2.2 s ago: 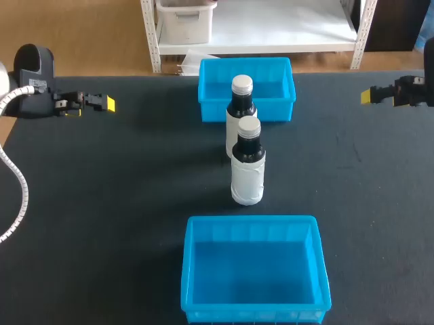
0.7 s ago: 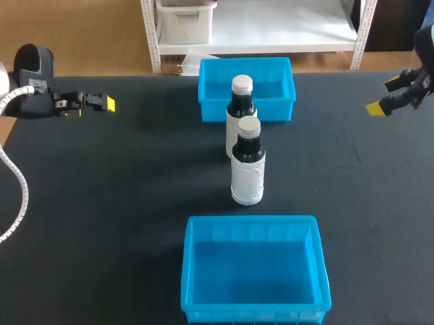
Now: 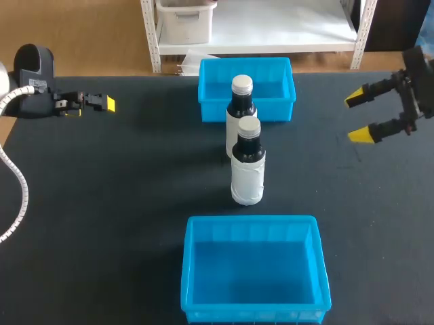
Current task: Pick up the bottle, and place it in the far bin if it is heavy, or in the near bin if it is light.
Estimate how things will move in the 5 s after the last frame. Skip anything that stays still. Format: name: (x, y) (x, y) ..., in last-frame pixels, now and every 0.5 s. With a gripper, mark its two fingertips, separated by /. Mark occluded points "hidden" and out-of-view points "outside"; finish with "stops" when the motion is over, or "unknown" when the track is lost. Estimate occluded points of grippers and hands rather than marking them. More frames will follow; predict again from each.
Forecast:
dark bottle with white label and cap: (248, 163) (248, 163) (248, 163) (248, 163) (248, 163) (248, 163) (248, 163) (248, 164) (249, 159) (254, 138) (248, 139)
robot's right gripper: (350, 136)/(347, 105) (315, 150)/(312, 117) (285, 160)/(280, 128) (269, 161)/(262, 128) (255, 163)/(249, 131) (245, 161)/(242, 130) (243, 158)/(241, 131) (242, 155)/(240, 135) (241, 150)/(240, 136) (246, 122)/(246, 107) (241, 118)/(241, 100)

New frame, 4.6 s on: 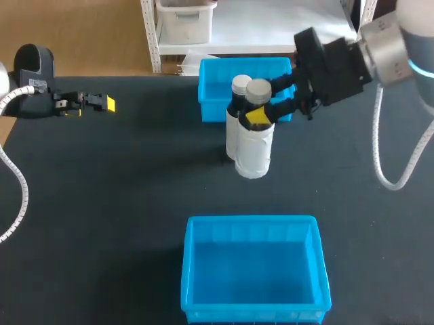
dark bottle with white label and cap: (256, 131) (246, 141) (231, 189) (226, 223) (221, 230) (220, 231) stops
robot's right gripper: (248, 117)/(248, 101) (238, 126)/(237, 108) (219, 179)/(219, 159) (216, 213)/(215, 193) (212, 219)/(210, 200) (212, 217)/(210, 198) (212, 220)/(209, 201) (212, 223)/(209, 201) (216, 231)/(212, 191) (264, 208)/(264, 172) (310, 161)/(313, 129)

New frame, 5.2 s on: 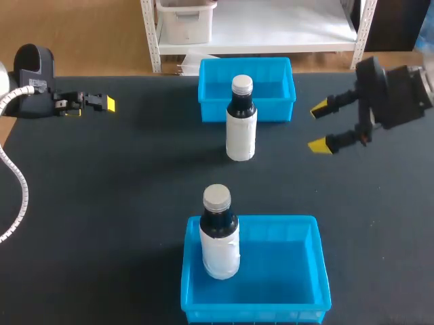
dark bottle with white label and cap: (241, 120) (241, 120) (241, 120) (241, 120) (242, 120) (242, 121) (246, 116) (265, 102) (286, 127) (290, 174) (291, 209)
robot's right gripper: (311, 146)/(313, 115) (283, 121)/(284, 93) (258, 107)/(256, 81) (247, 111)/(244, 86) (238, 115)/(236, 89) (235, 109)/(235, 96) (238, 102)/(237, 90) (262, 81)/(260, 68) (284, 111)/(280, 96) (288, 158)/(283, 140) (287, 199)/(284, 178)

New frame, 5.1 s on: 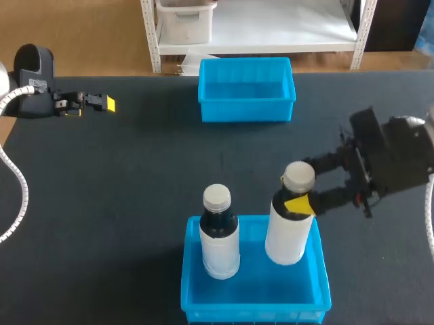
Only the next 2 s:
dark bottle with white label and cap: (291, 215) (283, 230) (280, 236) stops
robot's right gripper: (286, 204)/(283, 183) (278, 220)/(275, 198) (275, 226)/(272, 205) (274, 230)/(271, 209) (273, 230)/(270, 209)

